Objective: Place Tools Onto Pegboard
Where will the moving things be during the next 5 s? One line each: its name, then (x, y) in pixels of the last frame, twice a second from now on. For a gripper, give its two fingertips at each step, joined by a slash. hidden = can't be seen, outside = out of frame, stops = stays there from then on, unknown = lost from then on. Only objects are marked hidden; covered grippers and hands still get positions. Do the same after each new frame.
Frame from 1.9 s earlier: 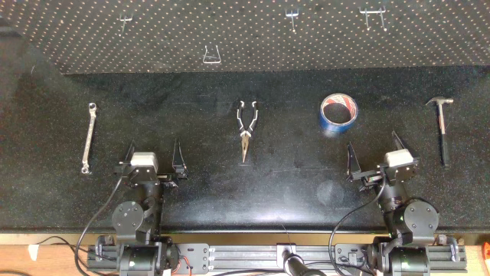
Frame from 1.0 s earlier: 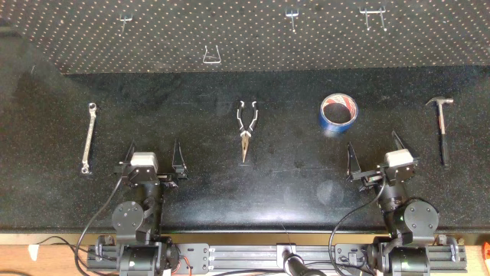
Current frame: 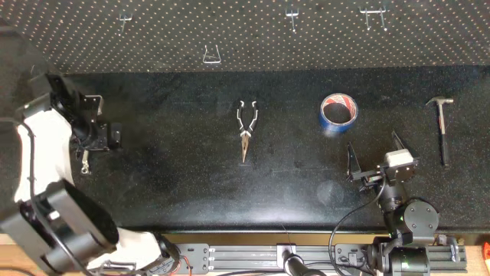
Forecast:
silver wrench: (89, 138) (89, 138) (92, 139) (48, 100) (83, 78) (119, 69) (122, 70) (126, 72) (132, 68) (136, 54) (139, 43)
left gripper: (74, 136)/(117, 134) (76, 131)/(111, 132) (86, 131)/(99, 132) (47, 103)/(54, 102) (82, 83)/(88, 82) (117, 74)/(123, 73) (121, 75)/(127, 74) (124, 76)/(130, 75) (129, 72)/(135, 71) (136, 81)/(162, 79) (169, 103)/(212, 99)

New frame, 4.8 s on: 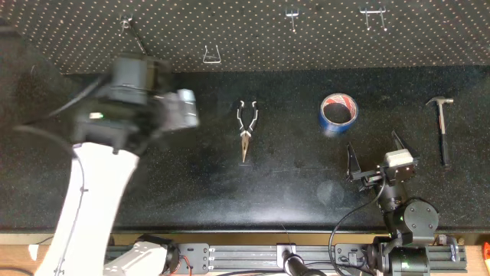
black and white pliers: (247, 129) (247, 129) (247, 129) (247, 129) (247, 129) (247, 129) (247, 129) (213, 112) (205, 50) (207, 40) (209, 47)
left gripper: (139, 94)/(185, 89) (213, 117)/(252, 114) (229, 119)/(265, 118) (230, 117)/(264, 116) (232, 116)/(263, 115) (236, 116)/(259, 116) (238, 117)/(257, 116) (204, 97)/(221, 97) (195, 33)/(212, 30) (170, 37)/(195, 33) (139, 60)/(175, 55)

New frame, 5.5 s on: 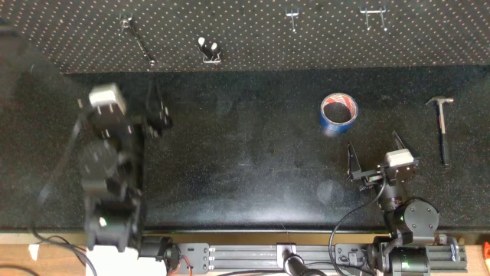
blue tape roll: (338, 113) (338, 113) (338, 113) (338, 113) (336, 112) (322, 95) (294, 33) (288, 28) stops
left gripper: (108, 84)/(154, 78) (139, 137)/(180, 135) (145, 140)/(186, 139) stops
right gripper: (349, 142)/(394, 130) (349, 142)/(394, 130) (342, 134)/(386, 123) (313, 105)/(350, 98) (306, 111)/(329, 109) (301, 98)/(308, 96) (273, 48)/(279, 45) (267, 45)/(275, 42) (267, 60)/(285, 53) (324, 95)/(356, 88) (419, 130)/(450, 129)

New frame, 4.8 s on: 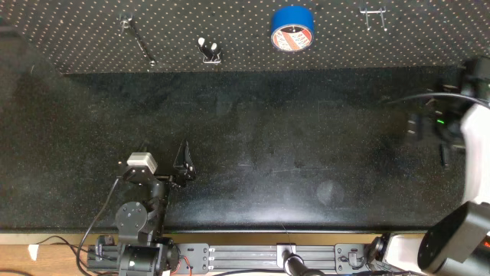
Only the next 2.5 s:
claw hammer: (442, 129) (443, 129) (421, 93) (399, 57) (371, 51) (370, 32)
right gripper: (410, 126)/(449, 125) (434, 136)/(451, 134) (413, 110)/(426, 109) (393, 84)/(401, 84) (367, 74)/(377, 74) (359, 83)/(393, 83)

